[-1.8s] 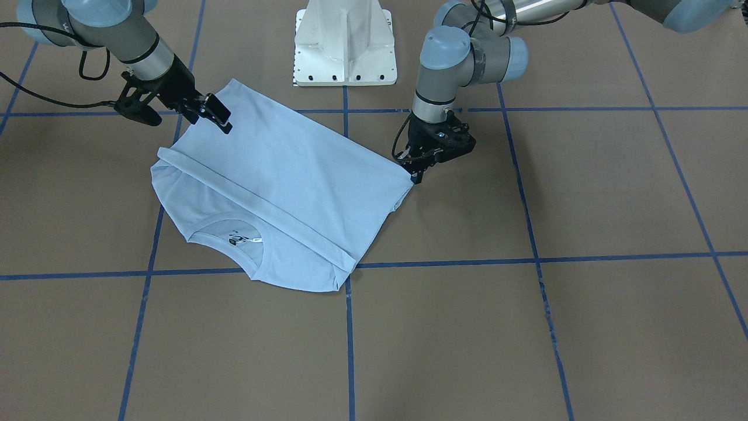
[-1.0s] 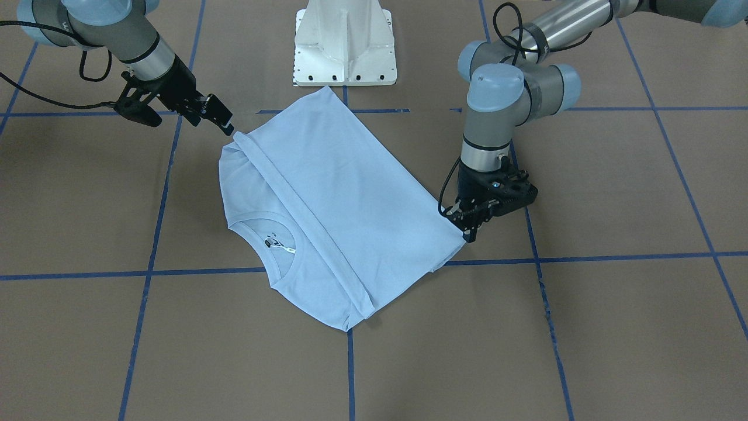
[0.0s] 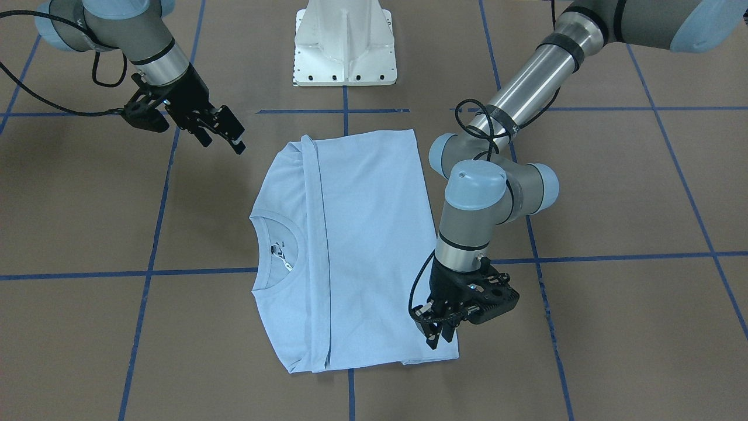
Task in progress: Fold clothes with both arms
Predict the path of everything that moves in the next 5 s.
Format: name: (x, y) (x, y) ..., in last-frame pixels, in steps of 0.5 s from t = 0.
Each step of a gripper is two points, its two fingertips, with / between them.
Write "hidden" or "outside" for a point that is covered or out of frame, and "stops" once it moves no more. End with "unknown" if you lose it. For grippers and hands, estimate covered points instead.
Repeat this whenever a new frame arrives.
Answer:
light blue T-shirt: (354, 250) (354, 250) (354, 250) (354, 250) (354, 250) (354, 250) (354, 250) (346, 244) (337, 237) stops
robot's left gripper: (447, 344)/(436, 349) (450, 293)/(426, 299) (444, 269)/(422, 274) (449, 270)/(428, 275) (450, 269)/(429, 275) (454, 269)/(433, 275) (454, 269)/(434, 275) (451, 269)/(430, 274) (447, 268)/(426, 273) stops
robot's right gripper: (241, 152)/(211, 146) (296, 160)/(263, 157) (335, 135)/(302, 141) (324, 135)/(303, 144) (317, 137)/(302, 145) (312, 139)/(307, 142) (305, 142)/(304, 142) (275, 140)/(275, 140) (262, 136)/(261, 136) (267, 133)/(249, 139) (283, 151)/(261, 158)

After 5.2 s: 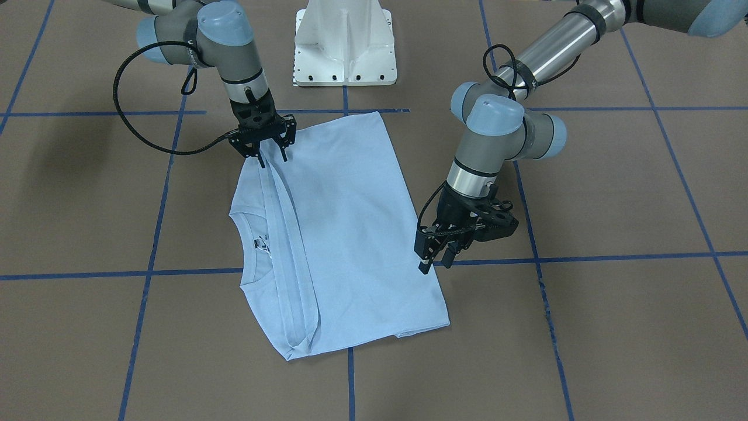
robot's left gripper: (444, 268)/(423, 273) (444, 268)/(423, 273) (443, 268)/(422, 273) (443, 267)/(422, 272) (442, 267)/(421, 272) (440, 265)/(418, 269) (425, 249)/(403, 251) (417, 237)/(394, 237) (417, 236)/(394, 236) (416, 234)/(393, 233) (418, 228)/(395, 226)
robot's right gripper: (285, 160)/(265, 166) (276, 169)/(271, 171) (269, 173)/(269, 173) (253, 176)/(253, 176) (247, 173)/(246, 173) (256, 167)/(237, 172) (268, 160)/(232, 162) (270, 157)/(237, 152) (261, 158)/(233, 151) stops

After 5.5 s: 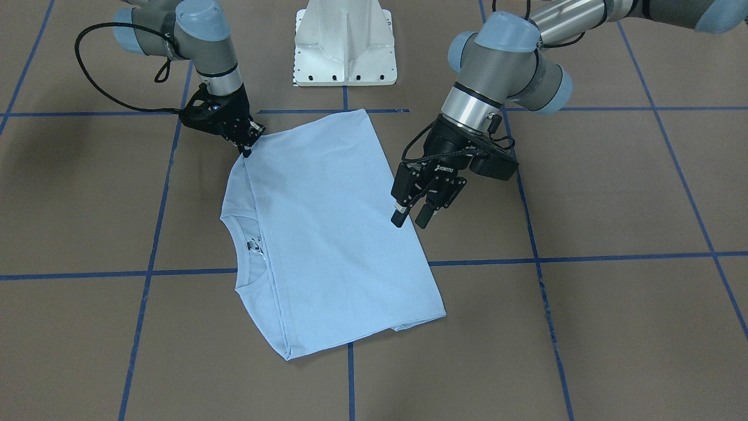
light blue T-shirt: (328, 235) (329, 231) (329, 224) (329, 216) stops
robot's left gripper: (419, 227)/(396, 225) (418, 218)/(397, 217) (420, 184)/(399, 184) (403, 131)/(385, 133) (400, 109)/(382, 116) (398, 98)/(380, 106) (398, 105)/(382, 111) (398, 108)/(382, 114) (398, 109)/(384, 115) (398, 111)/(387, 116) (391, 112)/(389, 113)
robot's right gripper: (248, 156)/(247, 156) (258, 143)/(256, 143) (273, 120)/(272, 120) (276, 113)/(275, 113) stops

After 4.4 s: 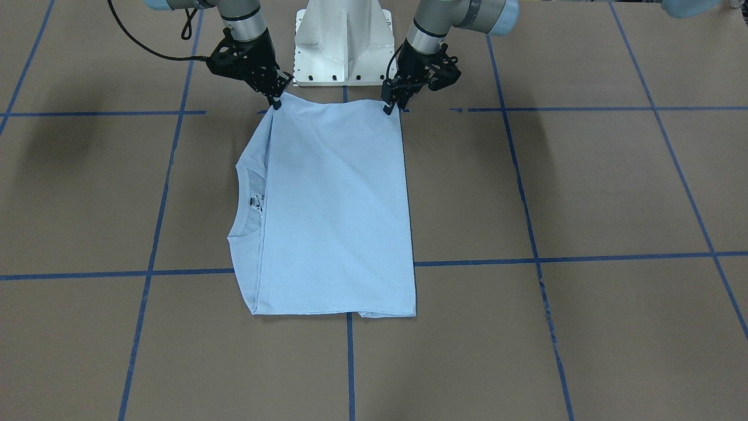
light blue T-shirt: (328, 210) (328, 210) (328, 207) (325, 195) (323, 183) (324, 195) (325, 214) (326, 229) stops
robot's left gripper: (399, 111)/(387, 116) (394, 112)/(389, 114) (387, 107)/(387, 107) (384, 90)/(383, 90) (379, 63)/(378, 63) (378, 96)/(378, 96) (390, 158)/(389, 158) (397, 197)/(396, 197) (403, 217)/(402, 217) (402, 238)/(400, 238) (452, 290)/(422, 294)
robot's right gripper: (278, 109)/(277, 109) (278, 110)/(277, 110) (279, 109)/(277, 109) (272, 96)/(270, 95) (262, 87)/(260, 86) (265, 118)/(264, 118) (257, 193)/(255, 193) (257, 232)/(256, 232) (262, 242)/(260, 241) (262, 250)/(259, 248) (254, 319)/(223, 309)

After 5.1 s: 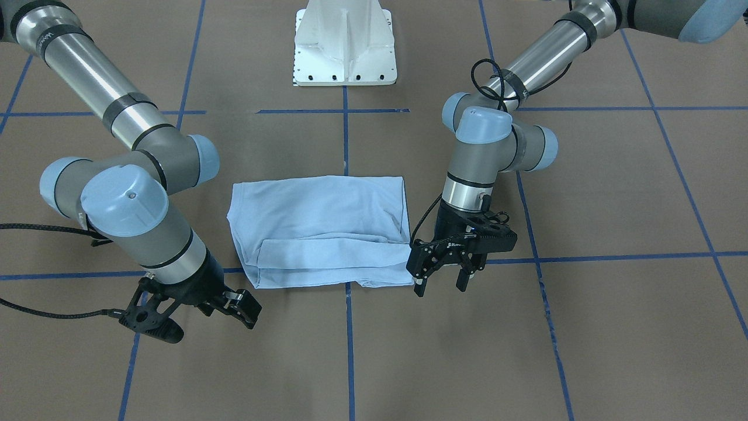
robot's left gripper: (458, 292)/(421, 296) (444, 280)/(403, 279) (456, 270)/(415, 266) (457, 268)/(417, 265) (455, 266)/(416, 263) (454, 266)/(415, 263) (448, 264)/(410, 262) (403, 244)/(374, 243) (362, 231)/(361, 231) (358, 234)/(358, 234) (363, 245)/(362, 245)
robot's right gripper: (252, 323)/(217, 313) (289, 278)/(257, 271) (317, 232)/(317, 232) (322, 226)/(322, 226) (322, 238)/(322, 238) (307, 267)/(307, 267) (291, 323)/(291, 323) (255, 332)/(255, 332) (249, 307)/(249, 307) (281, 252)/(281, 252) (290, 253)/(290, 253)

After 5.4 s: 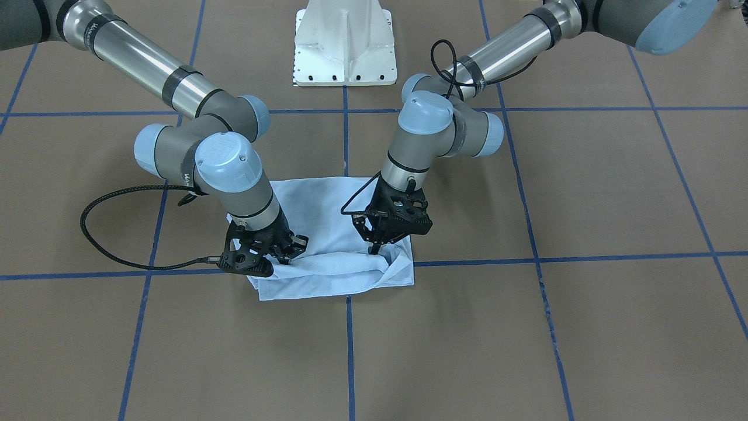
robot's left gripper: (370, 254)/(369, 254) (395, 302)/(395, 302) (432, 338)/(432, 338) (430, 319)/(430, 319) (388, 263)/(388, 263) (372, 233)/(372, 233) (373, 236)/(372, 236) (378, 266)/(378, 266) (425, 327)/(424, 327) (503, 359)/(503, 359) (624, 315)/(624, 315)
robot's right gripper: (287, 261)/(287, 261) (278, 282)/(278, 282) (241, 314)/(241, 314) (197, 323)/(197, 323) (142, 325)/(142, 325) (112, 323)/(112, 323) (86, 281)/(86, 281) (78, 267)/(78, 267) (77, 267)/(77, 267) (57, 266)/(57, 266) outside

